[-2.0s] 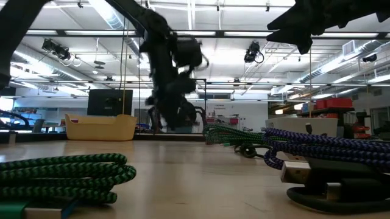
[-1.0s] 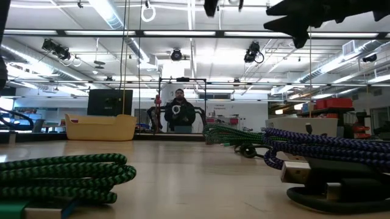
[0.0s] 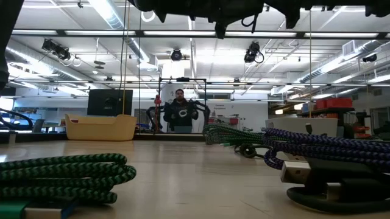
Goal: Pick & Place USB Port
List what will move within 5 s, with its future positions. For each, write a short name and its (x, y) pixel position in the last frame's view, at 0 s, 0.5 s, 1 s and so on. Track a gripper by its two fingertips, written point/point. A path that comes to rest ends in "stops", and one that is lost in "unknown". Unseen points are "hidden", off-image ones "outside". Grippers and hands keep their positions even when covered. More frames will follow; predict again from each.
short black cable: (250, 15) (251, 16) (269, 38) (286, 65) (286, 83) (286, 102) (286, 117) hidden hidden hidden hidden
robot's left gripper: (262, 7)/(262, 7) (262, 10)/(262, 7) (260, 18)/(263, 6) stops
robot's right gripper: outside outside (260, 19)/(260, 20) (280, 56)/(280, 56) (291, 87)/(291, 86) (297, 113)/(298, 113) (287, 123)/(295, 118) (279, 107)/(289, 104) (273, 89)/(279, 95) (301, 94)/(308, 104) (310, 118)/(323, 128)

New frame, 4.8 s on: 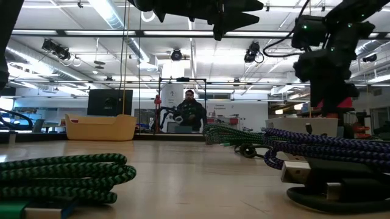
coiled black USB cable: (317, 140) (317, 140) (316, 139) (314, 137) (303, 107) (293, 74) (297, 72) (298, 82) (299, 93) (300, 104) (298, 109)
robot's left gripper: (259, 19)/(262, 7) (258, 22)/(262, 10) (258, 22)/(261, 11) (258, 23)/(261, 11) (257, 25)/(261, 14) stops
robot's right gripper: (314, 109)/(325, 117) (311, 125)/(326, 136) (310, 134)/(326, 144) (312, 148)/(320, 152) (297, 126)/(298, 127) (286, 67)/(286, 67) (303, 71)/(303, 71) (302, 81)/(302, 81) (310, 99)/(310, 99) (310, 106)/(310, 106) (309, 109)/(310, 109)

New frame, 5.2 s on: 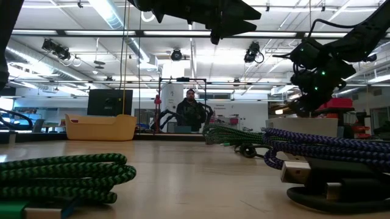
small black cable bundle: hidden hidden hidden hidden hidden hidden hidden hidden (266, 80) (278, 82) (301, 86)
robot's right gripper: (306, 110)/(309, 108) (303, 112)/(311, 106) (277, 112)/(284, 111) (263, 111)/(268, 117) (245, 117)/(251, 123) (236, 130)/(243, 136) (227, 142)/(234, 147) (232, 145)/(233, 145) (255, 103)/(256, 103) (285, 76)/(286, 76) (310, 89)/(311, 89)

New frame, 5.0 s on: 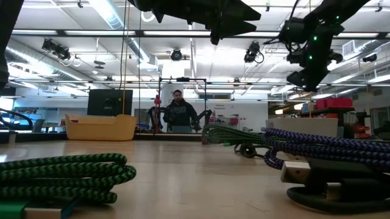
small black cable bundle: (302, 86) (301, 95) (300, 104) (299, 111) hidden hidden hidden hidden hidden hidden hidden
green braided cable: (245, 137) (245, 137) (245, 137) (245, 137) (245, 137) (245, 137) (245, 137) (245, 137) (249, 129) (266, 87) (277, 51)
robot's left gripper: (256, 28)/(260, 17) (255, 30)/(259, 19) (255, 30)/(259, 19) (255, 31)/(259, 20) (255, 31)/(259, 21) (253, 35)/(257, 25) (251, 39)/(255, 30) stops
robot's right gripper: (310, 90)/(311, 90) (314, 105)/(315, 104) (315, 115)/(318, 112) (307, 117)/(316, 111) (273, 102)/(279, 104) (270, 76)/(271, 85) (287, 68)/(287, 78) (277, 116)/(279, 121) (276, 151)/(278, 153) (282, 98)/(282, 98) (288, 55)/(288, 56)

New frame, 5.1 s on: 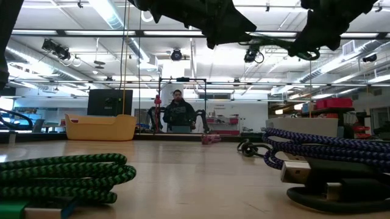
green braided cable: (278, 44) (278, 30) (278, 16) (276, 12) (271, 9) (261, 15) (237, 36) (198, 61) (159, 86) (128, 105) (112, 113)
robot's left gripper: (251, 38)/(255, 29) (252, 38)/(255, 29) (252, 36)/(256, 28) (260, 12)/outside outside outside (231, 55)/(231, 54) (176, 88)/(177, 88) (152, 100)/(152, 100) (143, 101)/(143, 101) (120, 109)/(120, 110)
robot's right gripper: (289, 53)/(289, 53) (289, 39)/(289, 40) (285, 27)/(285, 28) (275, 18)/(275, 18) (264, 17)/(264, 18) (263, 16)/(263, 18) (263, 19)/(263, 28) (263, 19)/(263, 28) (263, 20)/(263, 29) (263, 24)/(264, 33) (263, 27)/(264, 35)

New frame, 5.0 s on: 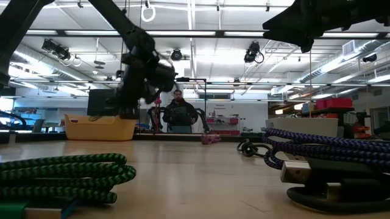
green braided cable: (112, 113) (99, 117) (98, 121) hidden hidden hidden hidden hidden hidden hidden hidden
robot's left gripper: (120, 109)/(120, 110) (106, 115)/(106, 116) (107, 114)/(107, 119) (109, 104)/(109, 113) (136, 105)/(140, 110) (193, 104)/(200, 99) (204, 115)/(212, 110) (206, 129)/(214, 127) (208, 132)/(217, 130) (200, 137)/(208, 136) (198, 140)/(206, 139)

